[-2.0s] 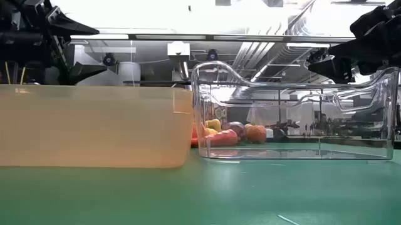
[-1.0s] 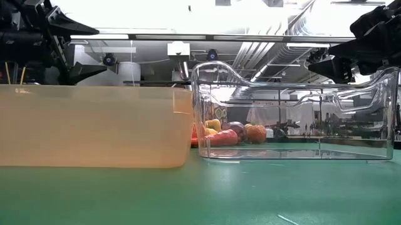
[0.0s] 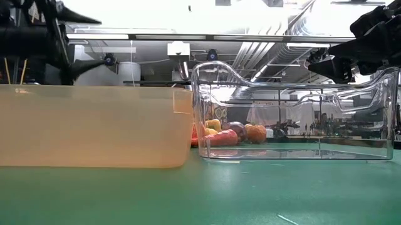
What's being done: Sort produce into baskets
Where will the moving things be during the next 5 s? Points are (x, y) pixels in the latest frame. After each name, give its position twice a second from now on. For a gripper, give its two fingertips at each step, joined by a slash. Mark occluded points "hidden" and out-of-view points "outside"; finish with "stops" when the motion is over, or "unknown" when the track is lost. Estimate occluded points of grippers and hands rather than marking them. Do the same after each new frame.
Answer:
light green cucumber: hidden hidden hidden hidden hidden hidden hidden (138, 19) (137, 31) (135, 45) (133, 59)
robot's left gripper: (108, 59)/(102, 22) (122, 29)/outside (138, 93)/(161, 83) (145, 129)/(172, 123) (147, 126)/(170, 123) (142, 142)/(165, 139) (153, 121)/(162, 119) (155, 41)/(163, 24) (148, 46)/(158, 26) (157, 51)/(165, 34) (141, 75)/(148, 57)

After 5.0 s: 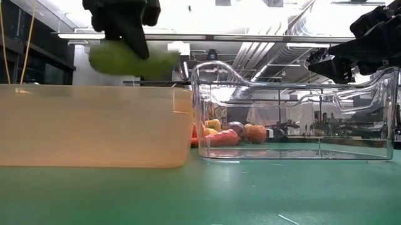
light green cucumber: (133, 59) (121, 135) (117, 140) stops
bumpy red fruit cluster: (191, 133) (191, 133) (191, 133) (191, 133) (189, 133) (189, 134) (175, 90) (158, 36) (104, 74) hidden hidden
robot's left gripper: (141, 75)/(148, 57) (175, 51)/(187, 27) (183, 93)/(200, 77) (177, 113)/(198, 109) (173, 129)/(195, 129) (172, 132)/(191, 134) (180, 97)/(192, 95) (157, 37)/(163, 21) (126, 82)/(140, 60) (163, 59)/(175, 37) (161, 47)/(170, 28)
robot's right gripper: (328, 52)/(309, 68) (328, 52)/(309, 68) (320, 63)/(306, 63) (320, 62)/(306, 64) (321, 62)/(306, 64) (321, 58)/(306, 67) (320, 57)/(307, 67) (317, 37)/(309, 72) outside/(310, 24) outside/(290, 33) (230, 25)/(243, 54)

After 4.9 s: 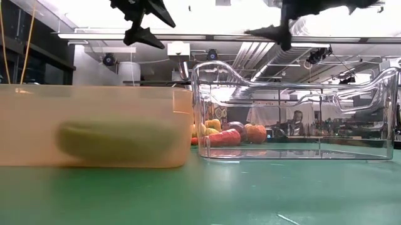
long red pepper: (218, 139) (218, 139) (219, 139) (224, 139) (227, 139) (224, 77) (182, 23) hidden hidden hidden hidden
robot's left gripper: (164, 47)/(174, 28) (147, 53)/(157, 41) (140, 53)/(152, 46) (139, 55)/(151, 47) (139, 56)/(150, 48) (146, 52)/(156, 39) (162, 30)/(172, 10) (162, 25)/(173, 2) (158, 31)/(170, 11) (148, 72)/(162, 63) (137, 85)/(151, 79)
robot's right gripper: (237, 1)/(242, 35) (214, 96)/(240, 109) (218, 130)/(247, 138) (226, 138)/(248, 143) (229, 143)/(246, 147) (220, 77)/(229, 82) (173, 27)/(182, 41) (156, 8)/(168, 32) (158, 15)/(172, 40) (195, 82)/(221, 98) (205, 110)/(231, 122)

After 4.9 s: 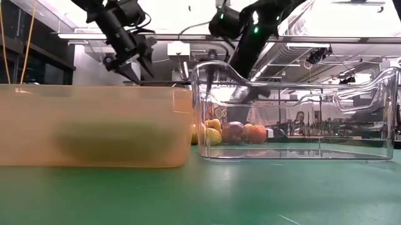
light green cucumber: (114, 140) (114, 140) (114, 140) (114, 140) (114, 140) (114, 140) (116, 140) (119, 141) (122, 141) (124, 142) (127, 142)
yellow potato: (211, 136) (211, 136) (211, 136) (211, 132) (201, 89) (182, 33) (165, 30) (150, 60) (135, 90) (153, 117) (170, 144)
robot's left gripper: (140, 84)/(154, 78) (131, 87)/(146, 82) (127, 90)/(143, 84) (135, 88)/(150, 80) (155, 70)/(168, 56) (170, 48)/(181, 28) (179, 27)/(187, 3) (180, 25)/(187, 1) (178, 30)/(186, 7) (132, 88)/(149, 81) (153, 116)/(162, 113)
robot's right gripper: (204, 102)/(230, 116) (202, 126)/(228, 139) (203, 133)/(229, 145) (210, 137)/(218, 141) (194, 85)/(201, 91) (176, 32)/(182, 43) outside/(172, 13) outside/(170, 11) outside/(175, 28) (198, 6)/(213, 32) (206, 27)/(222, 49)

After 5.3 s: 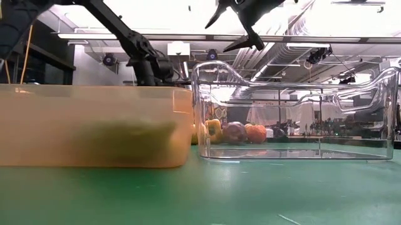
yellow lemon: hidden hidden hidden (174, 95) (223, 113) (270, 130) (297, 136) stops
robot's left gripper: (157, 126)/(163, 124) (156, 137)/(163, 137) (152, 125)/(155, 125) (166, 76)/(170, 71) (220, 36)/(225, 23) (245, 29)/outside (176, 69)/(190, 62) (168, 113)/(182, 113) (166, 125)/(180, 125) (162, 141)/(177, 139) (162, 135)/(166, 135)
robot's right gripper: (207, 29)/(223, 51) (207, 29)/(223, 51) (204, 22)/(218, 48) outside/(235, 22) outside/(258, 1) outside (254, 6)/(270, 28) (245, 34)/(265, 50) (248, 41)/(270, 57) stops

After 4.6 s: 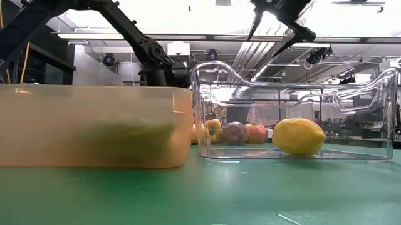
dark green zucchini: hidden hidden (157, 41) (161, 41) (166, 41) hidden hidden hidden hidden hidden hidden
yellow pear: (195, 134) (195, 134) (195, 134) (195, 134) (195, 134) (195, 134) (195, 134) (195, 134) (195, 130) (194, 119) (193, 109)
robot's left gripper: (162, 141)/(176, 139) (166, 121)/(169, 120) (180, 64)/(183, 61) (155, 40)/(162, 31) (141, 26)/(151, 14) (137, 32)/(156, 10) (147, 55)/(163, 44) (157, 83)/(170, 77) (174, 110)/(187, 102) (182, 132)/(196, 128) (183, 138)/(193, 136)
robot's right gripper: (248, 42)/(271, 57) (248, 41)/(270, 57) (244, 36)/(264, 53) (243, 28)/(261, 47) (243, 23)/(260, 44) (243, 23)/(260, 44) (243, 30)/(262, 49) (244, 37)/(264, 54) (246, 41)/(267, 57) stops

